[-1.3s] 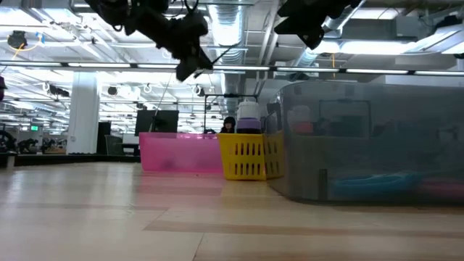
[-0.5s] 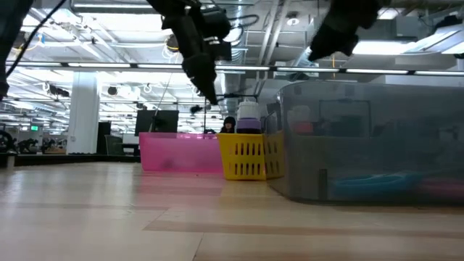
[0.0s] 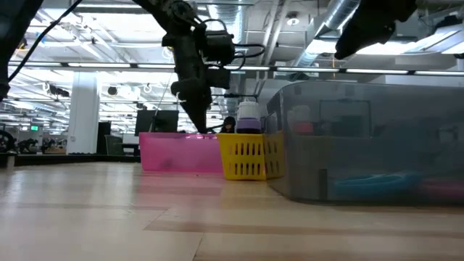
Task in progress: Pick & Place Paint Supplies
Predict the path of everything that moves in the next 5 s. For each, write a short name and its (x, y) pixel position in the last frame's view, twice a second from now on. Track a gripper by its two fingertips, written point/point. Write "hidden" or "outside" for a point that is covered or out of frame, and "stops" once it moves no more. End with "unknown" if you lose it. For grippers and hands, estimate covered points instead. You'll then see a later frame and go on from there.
thin black paintbrush: (205, 130) (199, 142) (192, 154) (186, 165) stops
robot's left gripper: (203, 132)/(203, 132) (203, 146)/(203, 146) (201, 158)/(201, 158) (206, 156)/(205, 156) (210, 138)/(209, 139) (205, 33)/(204, 32) outside outside outside outside outside
robot's right gripper: (335, 52)/(335, 59) (336, 51)/(336, 58) (334, 51)/(334, 57) (334, 52)/(334, 57) (334, 52)/(334, 58) (337, 56)/(337, 61) (337, 55)/(337, 60) (338, 54)/(337, 60) (339, 54)/(338, 59) (339, 54)/(338, 59) (347, 37)/(348, 47)

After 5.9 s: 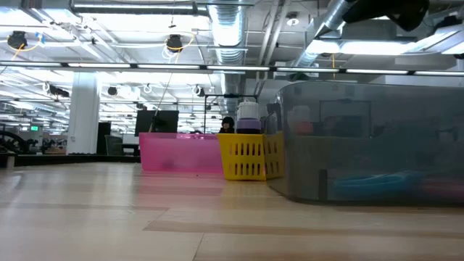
robot's right gripper: (345, 3)/(344, 21) outside/(339, 8) outside/(342, 8) stops

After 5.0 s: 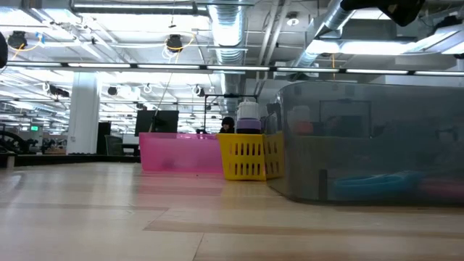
green-handled scissors: hidden hidden hidden hidden hidden hidden hidden (25, 141) (98, 102) hidden hidden
robot's left gripper: outside outside outside outside outside outside outside (16, 150)/(15, 150) (132, 96)/(132, 96) (183, 38)/(183, 38) (205, 34)/(205, 34)
robot's right gripper: outside/(343, 8) outside/(343, 8) outside/(343, 7) outside/(343, 7) outside/(343, 8) outside/(343, 8) outside/(343, 8) outside/(343, 9) outside/(345, 7) (305, 3)/(306, 19) outside/(264, 11)

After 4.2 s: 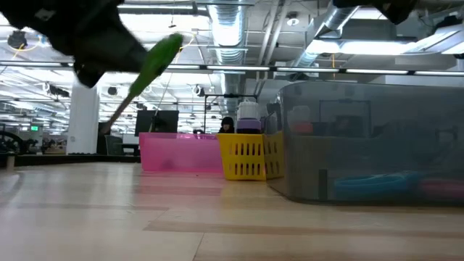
robot's left gripper: (159, 70)/(159, 70) (196, 26)/(196, 26) (220, 10)/(220, 10) outside outside outside outside outside outside outside outside
robot's right gripper: outside/(335, 7) (276, 8)/(279, 22) outside/(261, 10) outside outside outside outside outside outside outside outside

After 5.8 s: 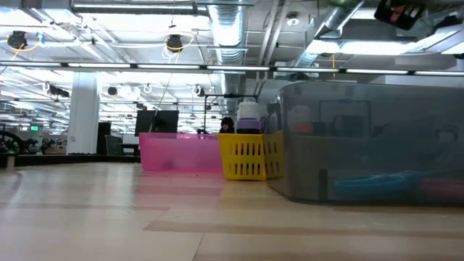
green-handled scissors: (366, 0) hidden (344, 1) (342, 1) (342, 4) (350, 16) (350, 60) (350, 89) (352, 111) (353, 133) (350, 130)
robot's left gripper: outside outside (146, 23)/(140, 18) (137, 48)/(130, 44) (120, 48)/(113, 44) (108, 50)/(100, 46) (115, 54)/(108, 51) (117, 64)/(110, 60) (117, 74)/(111, 71) stops
robot's right gripper: (393, 3)/(393, 3) outside (393, 3)/(393, 3) (387, 1)/(387, 1) outside (400, 22)/(400, 22) (391, 65)/(391, 65) (381, 108)/(381, 108) (388, 140)/(388, 140) (390, 144)/(390, 144) (389, 140)/(389, 140)

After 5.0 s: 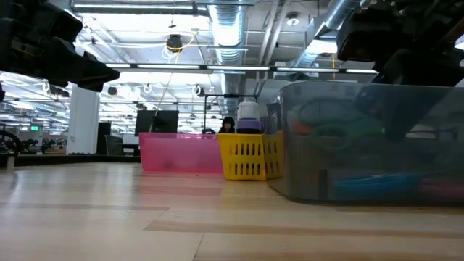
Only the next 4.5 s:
green-handled scissors: (350, 130) (335, 168) (335, 175) (335, 181) stops
robot's right gripper: (389, 140)/(389, 140) (388, 138)/(383, 141) (374, 112)/(369, 116) (319, 25)/(319, 25) (260, 43)/(260, 44) (334, 77)/(334, 77) (369, 84)/(369, 84) (377, 77)/(377, 77) (387, 49)/(387, 49) (383, 51)/(383, 51)

